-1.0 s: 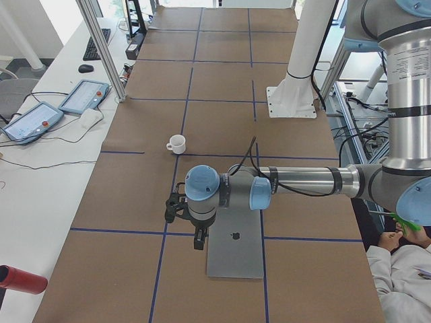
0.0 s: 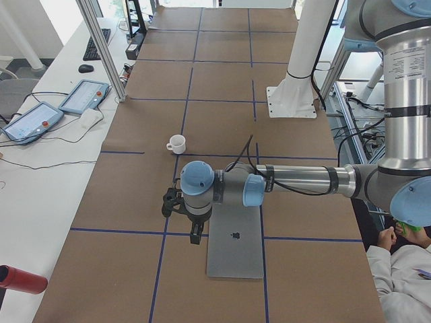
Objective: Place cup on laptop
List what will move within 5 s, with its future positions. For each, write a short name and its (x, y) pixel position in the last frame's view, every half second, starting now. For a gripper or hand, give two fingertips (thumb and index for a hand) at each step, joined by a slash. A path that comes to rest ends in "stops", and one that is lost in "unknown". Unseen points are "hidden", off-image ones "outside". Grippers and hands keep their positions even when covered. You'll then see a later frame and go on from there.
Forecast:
white cup: (176, 144) (176, 144) (176, 144) (176, 144) (176, 143) (175, 143) (178, 147) (189, 162) (202, 178) (232, 213) (234, 220)
green-handled grabber tool: (399, 219) (399, 218) (399, 218) (399, 218) (399, 218) (399, 218) (400, 220) (404, 224) (408, 229) stops
human hand on the right: (408, 221)/(396, 225) (409, 219)/(396, 225) (410, 218)/(395, 225) (410, 217)/(395, 226) (411, 218)/(396, 226) (411, 218)/(396, 225) (413, 219)/(399, 226) (416, 224)/(404, 230) (420, 227)/(409, 234) outside outside
robot's left gripper: (197, 238)/(202, 214) (166, 196)/(171, 176) (155, 158)/(158, 142) (158, 152)/(159, 137) (169, 154)/(169, 141) (171, 150)/(171, 148) (164, 148)/(164, 146) (164, 154)/(164, 151) (192, 184)/(192, 180) (219, 218)/(220, 214) (221, 240)/(222, 237)

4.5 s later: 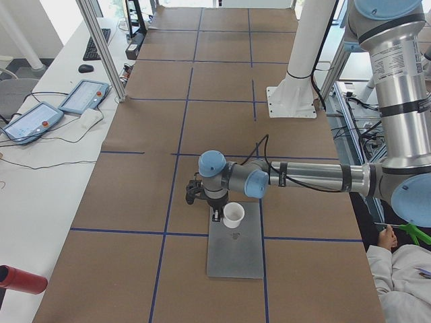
white cup: (233, 215) (234, 220) (235, 225) (236, 230) stops
green-handled grabber tool: (408, 230) (408, 230) (408, 230) (408, 230) (401, 224) (394, 218) (390, 217) stops
robot's left gripper: (220, 219)/(221, 215) (221, 241)/(222, 237) (224, 236)/(225, 232) (225, 234)/(225, 230) (223, 234)/(223, 228) (220, 237)/(223, 217) (212, 242)/(218, 219) (210, 245)/(215, 220) stops

